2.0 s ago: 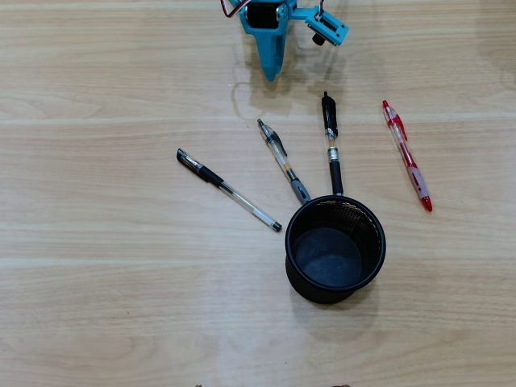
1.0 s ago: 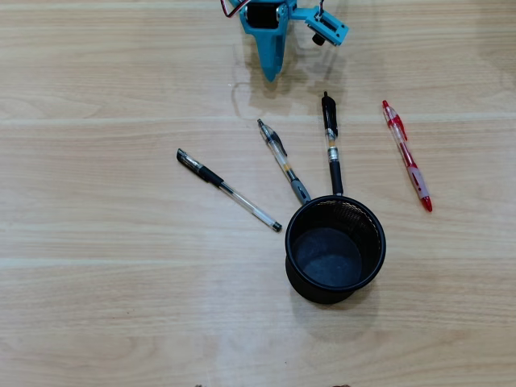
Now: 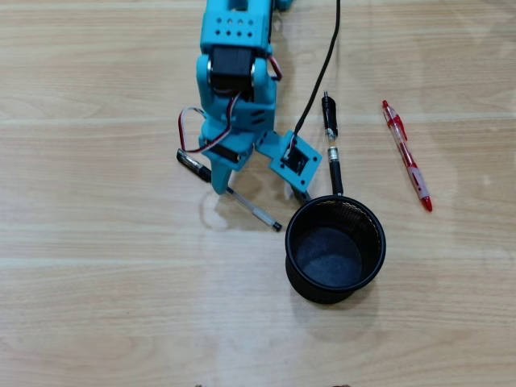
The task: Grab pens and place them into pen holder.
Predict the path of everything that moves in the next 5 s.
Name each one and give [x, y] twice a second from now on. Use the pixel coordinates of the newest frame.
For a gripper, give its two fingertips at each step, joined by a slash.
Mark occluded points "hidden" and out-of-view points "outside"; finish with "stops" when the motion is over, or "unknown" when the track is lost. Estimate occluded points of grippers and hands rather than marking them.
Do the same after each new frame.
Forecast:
clear pen with black cap: [229, 190] [226, 184] [243, 158] [392, 152] [367, 237] [344, 267] [325, 261] stops
gray-grip retractable pen: [285, 163] [285, 163] [285, 163] [285, 163] [285, 163] [285, 163] [285, 162] [288, 159] [290, 156] [285, 130] [348, 214]
black retractable pen: [332, 147] [332, 147] [332, 147] [332, 147] [332, 147] [332, 147] [333, 147] [338, 146] [343, 145] stops
gripper: [245, 167]/[258, 141] [237, 193]/[244, 177] [209, 171]/[211, 168] [367, 172]/[372, 171] [353, 264]/[358, 263] [345, 274]/[371, 268] [265, 120]/[279, 106] [295, 152]/[305, 136] [289, 160]/[292, 157] [280, 138]/[284, 135] [335, 224]/[342, 223]

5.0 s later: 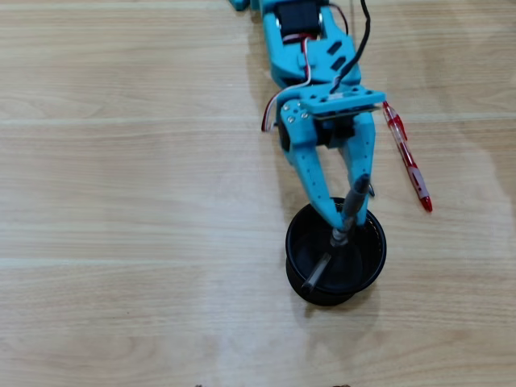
clear pen with black cap: [323, 262] [321, 259] [318, 258] [318, 258] [318, 258] [318, 258] [318, 258] [320, 260] [311, 248] stops
gray-grip retractable pen: [348, 214] [337, 253] [331, 267] [330, 266] [330, 266] [330, 266] [330, 266] [331, 268] [321, 257] stops
black retractable pen: [343, 145] [343, 145] [343, 145] [343, 145] [341, 144] [365, 162] [377, 231] [352, 250] [330, 243] stops
gripper: [335, 224]/[342, 223] [346, 239]/[364, 235] [319, 142]/[330, 137] [333, 140]/[345, 128] [339, 152]/[348, 144] [381, 174]/[386, 171] [368, 225]/[376, 224] [364, 242]/[387, 238] [433, 172]/[443, 159] [391, 123]/[408, 111] [416, 156]/[431, 144]

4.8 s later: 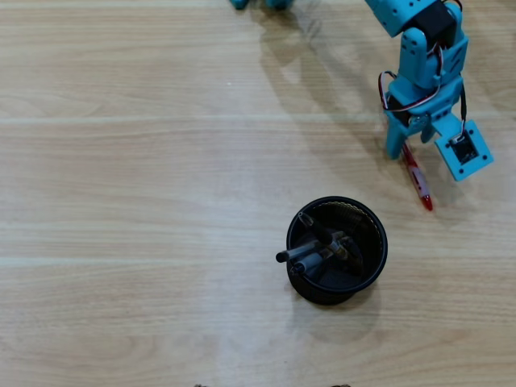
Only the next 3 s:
red retractable pen: [407, 156] [404, 154] [457, 175] [381, 266] [354, 270] [352, 269] [350, 268]
gripper: [417, 145]/[433, 132] [408, 167]/[411, 164] [453, 179]/[460, 179] [390, 268]/[397, 267] [358, 278]/[366, 276] [339, 196]/[352, 196] [287, 85]/[290, 82]

